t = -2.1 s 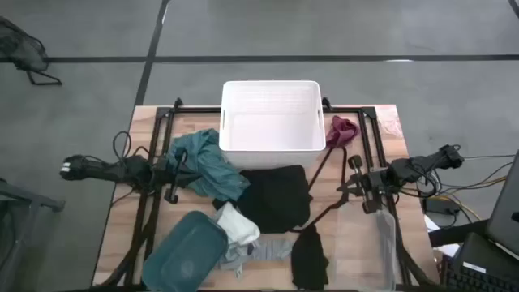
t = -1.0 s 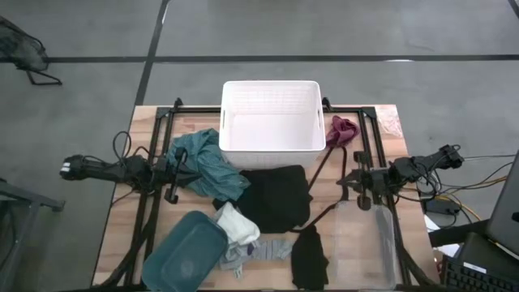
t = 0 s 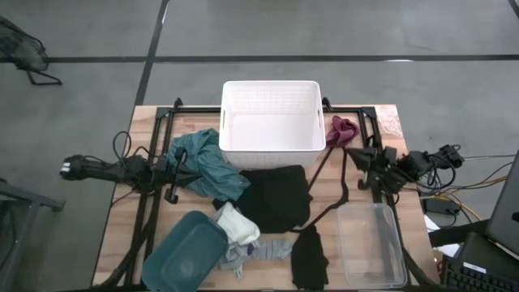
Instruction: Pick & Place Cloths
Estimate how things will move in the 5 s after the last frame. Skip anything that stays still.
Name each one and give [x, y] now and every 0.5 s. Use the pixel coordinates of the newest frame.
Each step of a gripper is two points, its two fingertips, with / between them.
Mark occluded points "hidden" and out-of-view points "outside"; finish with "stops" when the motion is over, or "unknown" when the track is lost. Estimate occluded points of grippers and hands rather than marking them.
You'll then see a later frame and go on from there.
robot's right gripper: [345, 147]/[345, 147] [350, 137]/[351, 136] [349, 141]/[359, 134] [347, 141]/[359, 136] [347, 145]/[355, 135] [348, 138]/[355, 128] [342, 143]/[347, 132] [341, 136]/[346, 128] [343, 131]/[343, 131] [352, 119]/[352, 119] [360, 110]/[360, 110]

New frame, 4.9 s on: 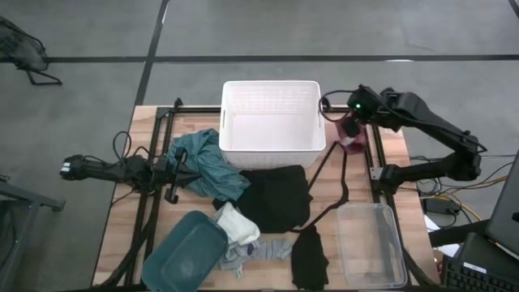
maroon cloth: [351, 135] [336, 134] [349, 151] [341, 195] [345, 217] [348, 226] [349, 231] [346, 233] [345, 236] stops
robot's right gripper: [359, 110]/[359, 110] [356, 111]/[356, 111] [364, 131]/[364, 131] [364, 174]/[364, 174] [378, 228]/[378, 228] [404, 265]/[404, 265] [402, 273]/[402, 272] [397, 271]/[401, 266] [345, 235]/[353, 227] [337, 221]/[344, 213] [342, 219]/[345, 216]

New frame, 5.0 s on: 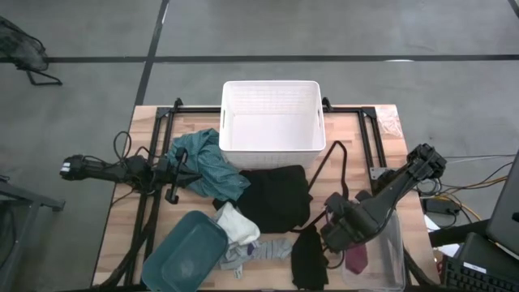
maroon cloth: [346, 240] [346, 243] [350, 246] [357, 253] [356, 253] [353, 251] stops
robot's right gripper: [342, 219]/[345, 216] [345, 223]/[345, 223] [352, 235]/[352, 235] [376, 249]/[376, 249] [360, 234]/[360, 234] [346, 230]/[346, 230] [342, 233]/[342, 232] [353, 230]/[359, 225] [331, 225]/[339, 216] [294, 217]/[298, 207] [279, 215]/[284, 202]

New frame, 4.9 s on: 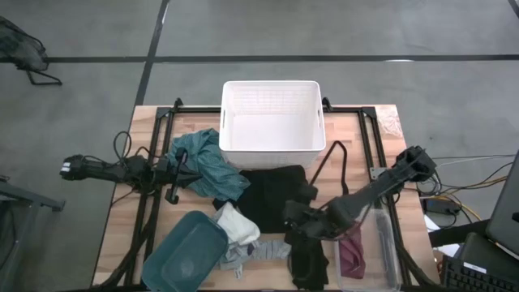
large black garment: [271, 198] [271, 198] [271, 198] [271, 197] [272, 196] [269, 180] [268, 156] [273, 110] [275, 114] [266, 131] [269, 133]
robot's right gripper: [281, 216]/[285, 203] [275, 218]/[281, 202] [276, 213]/[281, 201] [277, 208]/[278, 207] [276, 197]/[277, 196] [274, 175]/[275, 174] [291, 128]/[291, 127] [307, 59]/[308, 58] [311, 27]/[312, 26] [274, 103]/[275, 102] [275, 132]/[277, 128]

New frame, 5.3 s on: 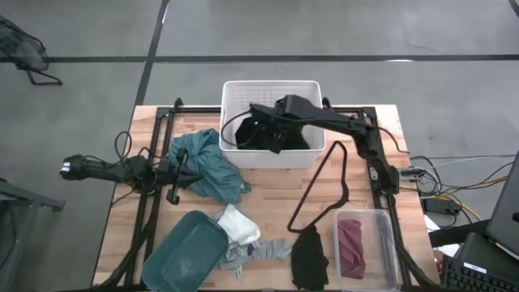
small black cloth: [309, 260] [309, 260] [309, 260] [309, 260] [309, 260] [310, 261] [306, 259] [303, 254] [323, 256] [352, 256] [363, 249]
robot's right gripper: [278, 129]/[282, 121] [282, 135]/[289, 123] [283, 202]/[286, 187] [294, 265]/[294, 249] [300, 271]/[299, 257] [301, 272]/[300, 262] [300, 264]/[300, 264] [292, 249]/[292, 249] [326, 244]/[326, 244] [361, 256]/[361, 256] [372, 239]/[372, 238]

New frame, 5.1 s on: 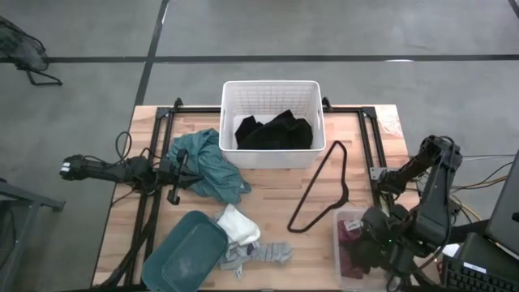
robot's right gripper: [373, 237]/[373, 237] [366, 236]/[367, 235] [353, 237]/[360, 228] [321, 203]/[324, 197] [305, 184]/[305, 184] [320, 174]/[320, 174] [328, 177]/[328, 176] stops

